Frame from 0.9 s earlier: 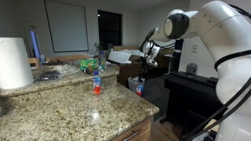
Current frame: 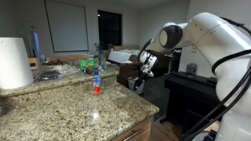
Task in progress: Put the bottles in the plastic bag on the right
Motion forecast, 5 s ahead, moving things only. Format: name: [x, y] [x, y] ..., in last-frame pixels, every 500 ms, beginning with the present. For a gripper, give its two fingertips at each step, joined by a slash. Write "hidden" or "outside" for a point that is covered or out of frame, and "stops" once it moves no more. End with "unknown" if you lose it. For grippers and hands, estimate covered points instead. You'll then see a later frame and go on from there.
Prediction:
Fiji water bottle with blue cap: [97, 83] [97, 83] [97, 83] [97, 83] [97, 83] [97, 83] [97, 83] [97, 83] [101, 82] [119, 73] [143, 74]
gripper: [135, 91]/[134, 90] [130, 83]/[127, 82] [119, 62]/[114, 61] [107, 56]/[98, 54] [102, 62]/[91, 61] [98, 70]/[86, 68] [101, 74]/[89, 73] [100, 75]/[93, 74] [102, 75]/[98, 74] [123, 62]/[119, 62] [148, 64]/[144, 64]

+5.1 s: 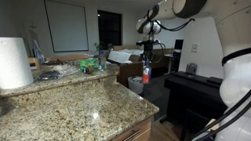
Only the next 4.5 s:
Fiji water bottle with blue cap: [147, 74] [144, 86] [142, 94] [139, 95] hidden hidden hidden hidden hidden hidden
gripper: [149, 66]/[146, 66] [149, 83]/[147, 83] [143, 90]/[141, 90] [140, 92]/[139, 91] [140, 89]/[136, 88] [138, 79]/[132, 79] [135, 59]/[125, 60] [127, 44]/[113, 44] [135, 36]/[117, 35] [146, 43]/[129, 39]

